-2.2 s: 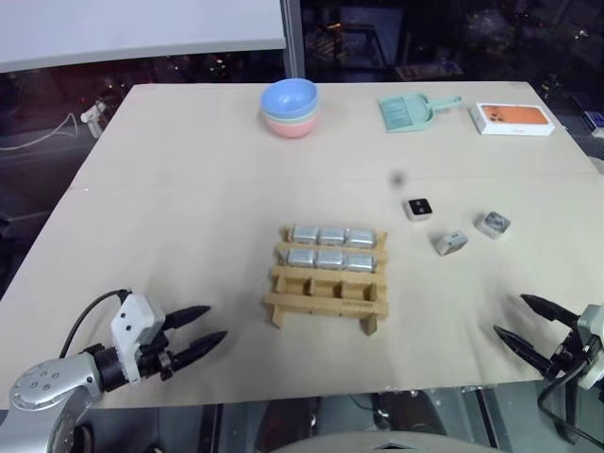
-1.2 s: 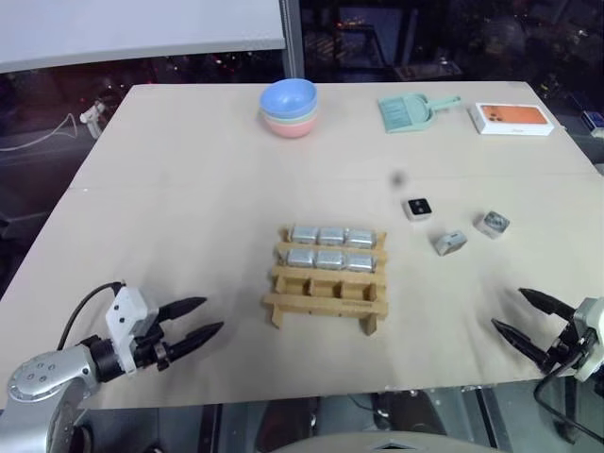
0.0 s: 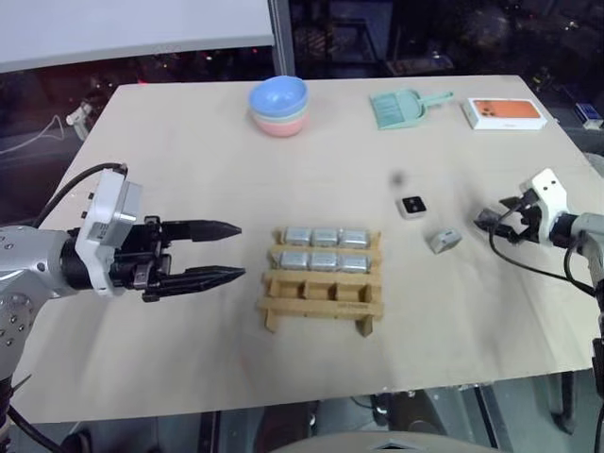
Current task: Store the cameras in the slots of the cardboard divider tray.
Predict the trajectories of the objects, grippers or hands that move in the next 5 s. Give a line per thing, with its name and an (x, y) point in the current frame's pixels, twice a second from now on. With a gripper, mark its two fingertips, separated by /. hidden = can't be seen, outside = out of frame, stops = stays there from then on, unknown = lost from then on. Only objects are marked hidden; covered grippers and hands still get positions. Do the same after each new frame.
small silver camera: (488, 221) (485, 222) (434, 206) (370, 213) (329, 238) (329, 237) (318, 243) (305, 251) (300, 262) (299, 273) (297, 277)
left gripper: (243, 230)/(246, 271) (249, 227)/(252, 268) (274, 219)/(281, 251) (301, 215)/(313, 236) (315, 213)/(331, 226) (318, 222)/(332, 226) (307, 228)/(318, 239) (295, 236)/(302, 253) (291, 247)/(296, 266) (291, 259)/(296, 277) (289, 263)/(293, 283)
right gripper: (499, 201)/(474, 222) (489, 214)/(469, 230) (433, 193)/(422, 216) (363, 195)/(362, 225) (318, 216)/(326, 249) (317, 217)/(326, 249) (387, 247)/(392, 295) (477, 288)/(477, 348) (499, 288)/(497, 353) stops

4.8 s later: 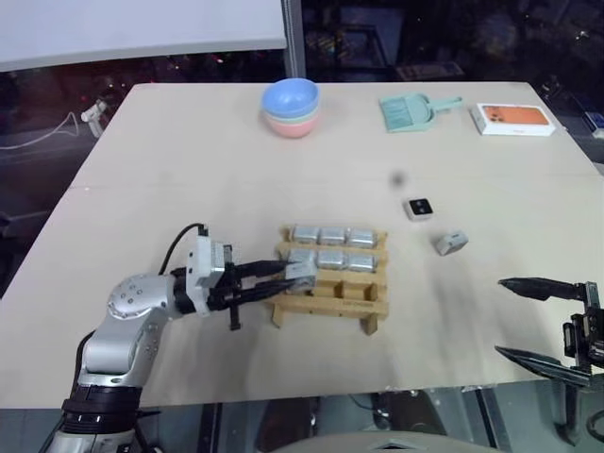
small silver camera: (301, 276) (296, 277) (295, 277) (294, 282) (294, 283) stops
small silver camera: (450, 243) (450, 243) (450, 243) (450, 243) (450, 242) (448, 241) (446, 239) (435, 229) (360, 239) (327, 263) (313, 281)
left gripper: (293, 263)/(297, 281) (288, 261)/(292, 284) (287, 256)/(290, 286) (289, 247)/(288, 294) (268, 211)/(266, 260) (239, 209)/(229, 266) (235, 226)/(223, 285) (236, 223)/(224, 283) (237, 215)/(230, 271) (239, 207)/(233, 260) (243, 209)/(237, 262)
right gripper: (497, 281)/(494, 346) (499, 286)/(496, 351) (499, 287)/(496, 353) (499, 287)/(496, 353) (494, 267)/(488, 326) (472, 218)/(460, 257) (444, 217)/(444, 253) (438, 220)/(423, 240) (365, 230)/(338, 250) (332, 255)/(312, 273) (321, 271)/(300, 291)

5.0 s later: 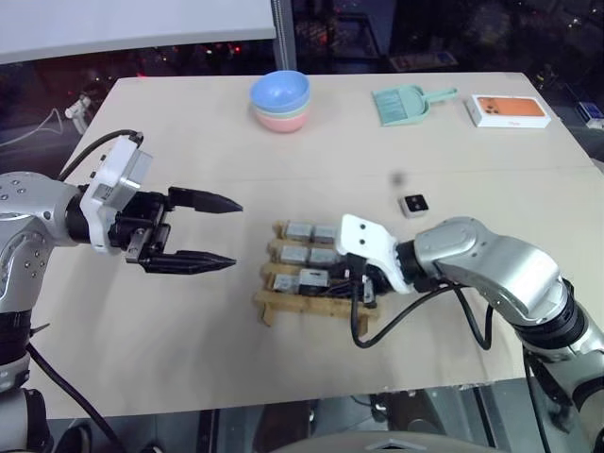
small silver camera with black face: (414, 206) (414, 206) (414, 206) hidden hidden (412, 206) (404, 200) (382, 187) (326, 187) (322, 193) (331, 193)
left gripper: (243, 209)/(237, 262) (243, 209)/(237, 262) (242, 208)/(235, 260) (243, 207)/(235, 260) (245, 205)/(237, 258) (248, 203)/(240, 256) (255, 196)/(251, 246) (269, 178)/(276, 219) (314, 172)/(336, 190) (311, 173)/(319, 179) (319, 173)/(327, 181)
right gripper: (321, 271)/(300, 291) (330, 269)/(309, 288) (337, 259)/(323, 287) (357, 231)/(352, 271) (377, 218)/(371, 249) (396, 204)/(390, 227) (400, 192)/(392, 211) (389, 176)/(374, 199) (325, 170)/(323, 203) (319, 176)/(319, 210) (347, 179)/(341, 220)

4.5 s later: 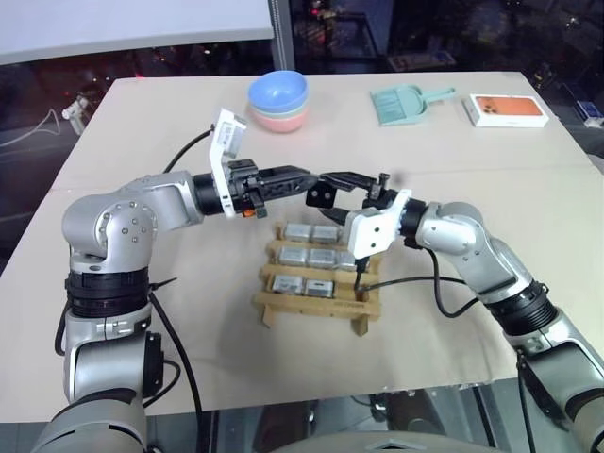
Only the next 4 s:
small silver camera with black face: (322, 193) (331, 193) (339, 193) (347, 202) (365, 256) (365, 275) (359, 285) stops
left gripper: (311, 173)/(319, 179) (319, 173)/(327, 181) (327, 174)/(334, 182) (335, 183)/(342, 195) (355, 240)/(361, 257) (354, 259)/(359, 277) (348, 267)/(353, 286) (340, 264)/(348, 315) (233, 305)/(252, 341)
right gripper: (319, 176)/(319, 210) (347, 179)/(341, 220) (376, 183)/(363, 231) (413, 207)/(395, 261) (451, 261)/(447, 323) (460, 268)/(456, 330) (462, 262)/(456, 321) (462, 262)/(457, 321) (480, 271)/(459, 309)

